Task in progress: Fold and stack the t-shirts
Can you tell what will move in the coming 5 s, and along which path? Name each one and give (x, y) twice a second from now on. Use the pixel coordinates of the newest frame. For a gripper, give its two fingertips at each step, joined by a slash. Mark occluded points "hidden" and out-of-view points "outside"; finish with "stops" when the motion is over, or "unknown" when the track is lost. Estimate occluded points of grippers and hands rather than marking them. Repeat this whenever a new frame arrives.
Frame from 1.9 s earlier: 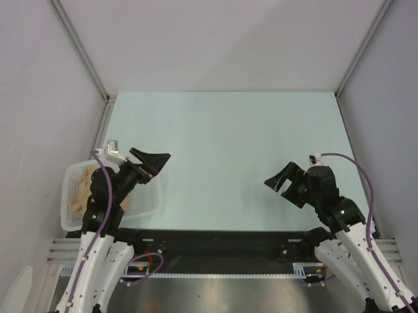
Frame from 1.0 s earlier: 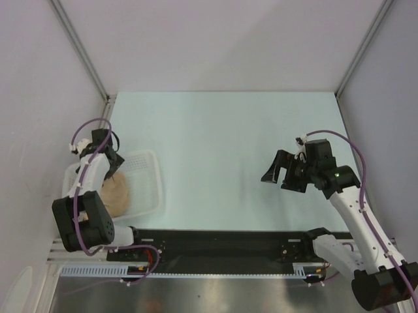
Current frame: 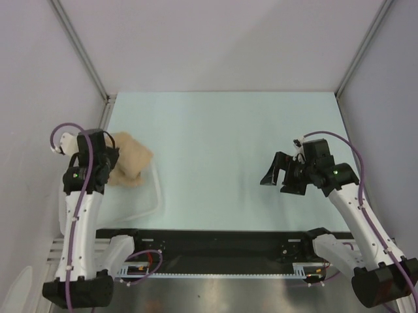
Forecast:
tan t-shirt: (121, 160) (188, 160) (216, 192) (218, 192) (226, 170) (238, 133) (252, 161) (256, 179) (256, 179) (256, 179) (249, 172)
robot's left gripper: (112, 152)/(112, 152) (183, 153)/(189, 150) (186, 173)/(203, 169) (185, 192)/(201, 188) (196, 175)/(196, 175) (181, 107)/(181, 107) (165, 173)/(184, 172) (193, 172)/(213, 173) (198, 173)/(215, 175) (214, 171)/(214, 171) (188, 110)/(188, 110)
robot's right gripper: (261, 183)/(280, 190) (264, 175)/(282, 183) (249, 204)/(265, 211) (244, 193)/(259, 198) (256, 184)/(256, 184) (287, 108)/(287, 108) (290, 171)/(312, 182) (282, 187)/(303, 199) (284, 196)/(301, 211) (284, 197)/(295, 205) (238, 196)/(238, 196)

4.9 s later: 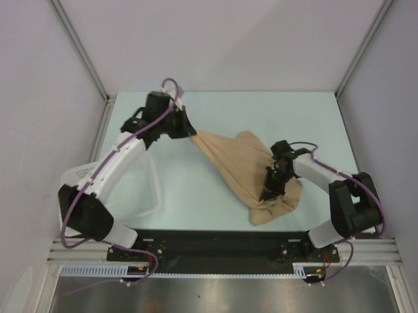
tan t-shirt: (252, 171) (241, 175) (233, 179) (233, 179) (233, 179) (233, 179) (233, 179) (230, 178) (233, 164) (223, 137) (197, 123)
robot's left gripper: (196, 133)/(196, 133) (226, 76)/(226, 76) (257, 156)/(276, 165) (206, 162)/(220, 168) (209, 174)/(219, 174) (208, 179)/(221, 178) (209, 184)/(217, 183) (209, 166)/(209, 166) (202, 110)/(202, 110) (182, 62)/(182, 62) (98, 7)/(98, 7)
robot's right gripper: (260, 200)/(260, 200) (227, 166)/(237, 174) (280, 178)/(296, 194) (265, 179)/(275, 186) (258, 162)/(270, 167) (256, 156)/(266, 162) (259, 161)/(264, 163) (266, 162)/(266, 162) (306, 150)/(306, 150) (298, 171)/(298, 171) (293, 166)/(293, 166)

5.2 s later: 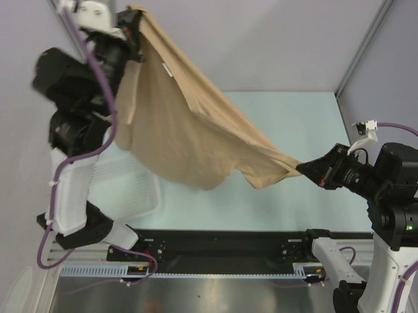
tan t-shirt: (184, 122) (223, 159) (233, 133) (216, 133) (199, 133) (228, 173) (231, 177) stops
robot's left gripper: (143, 7)/(143, 7) (236, 82)/(236, 82) (235, 43)/(235, 43) outside (177, 1)/(177, 1) (245, 104)/(245, 104) (220, 96)/(239, 102) (196, 179)/(213, 183) (178, 169)/(198, 173) (174, 178)/(192, 181) (185, 176)/(185, 176)
robot's right gripper: (299, 165)/(299, 165) (300, 175)/(301, 175) (305, 182)/(305, 182) (314, 169)/(314, 169) (307, 175)/(307, 175) (305, 199)/(305, 199) (287, 198)/(305, 209) (269, 173)/(287, 179) (271, 174)/(285, 175) (271, 173)/(284, 174) (275, 169)/(277, 169)

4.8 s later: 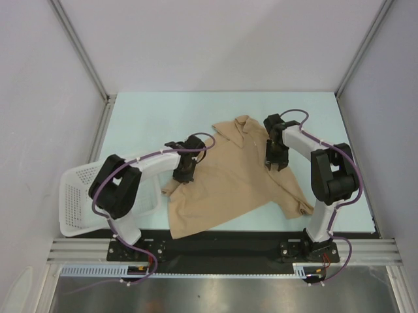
tan t-shirt: (231, 177) (236, 171) (240, 166) (243, 163) stops
white plastic basket: (109, 193) (109, 193) (109, 193) (108, 194) (104, 197) (101, 199) stops
robot's left gripper: (183, 182)/(184, 182) (191, 146)/(191, 146) (176, 145)/(196, 147) (170, 162)/(182, 161) (156, 185)/(169, 180) (164, 176)/(170, 173) (159, 182)/(166, 177) (161, 181)/(168, 176) (165, 178)/(165, 178) (165, 170)/(165, 170) (169, 165)/(169, 165)
robot's right gripper: (271, 169)/(279, 170) (286, 158)/(286, 158) (299, 146)/(317, 155) (278, 163)/(300, 168) (276, 175)/(298, 181) (279, 171)/(297, 180) (282, 171)/(299, 181) (285, 172)/(301, 183) (295, 174)/(309, 189) (309, 192)/(318, 202) (307, 200)/(315, 209)

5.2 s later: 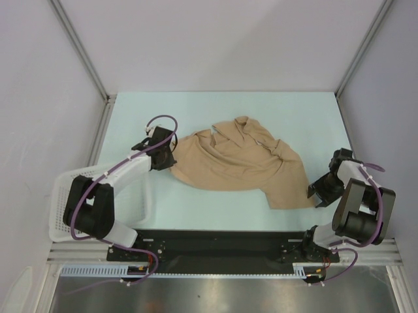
tan t-shirt: (244, 163) (245, 159) (248, 147) (257, 139) (297, 166) (268, 168) (279, 109) (275, 153) (255, 192) (258, 182) (259, 175)
robot's left gripper: (169, 165)/(169, 165) (169, 165)/(169, 165) (168, 150)/(168, 150) (174, 109)/(174, 109) (132, 110)/(132, 110) (174, 100)/(174, 100) (165, 60)/(165, 60) (84, 76)/(84, 76) (135, 67)/(135, 67) (191, 114)/(191, 114) (192, 104)/(192, 104)
robot's right gripper: (310, 198)/(317, 206) (311, 199)/(313, 201) (329, 167)/(329, 167) (380, 101)/(380, 101) outside (395, 55)/(395, 55) (406, 56)/(406, 56) outside outside (343, 100)/(343, 100) (326, 106)/(326, 106)

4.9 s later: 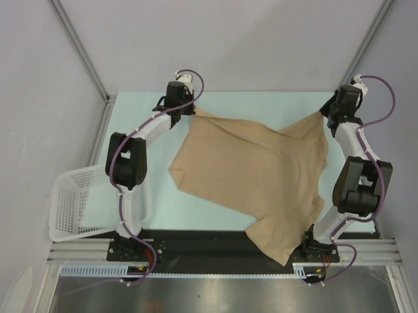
tan t-shirt: (259, 175) (259, 175) (259, 177) (259, 181) stops
robot's left gripper: (193, 107)/(193, 107) (195, 108)/(195, 108) (198, 106)/(198, 106) (195, 121)/(195, 121) (192, 130)/(192, 130) (190, 133)/(190, 133) (189, 135)/(189, 135) (180, 135)/(191, 134) (194, 122)/(199, 121) (200, 131)/(205, 128) (199, 135)/(204, 132)
robot's right gripper: (326, 107)/(326, 107) (341, 110)/(341, 110) (338, 122)/(338, 122) (338, 145)/(338, 145) (331, 167)/(331, 167) (329, 171)/(329, 171) (331, 172)/(331, 172) (321, 181)/(328, 189) (324, 151)/(331, 161) (322, 147)/(329, 158) (324, 154)/(324, 154)

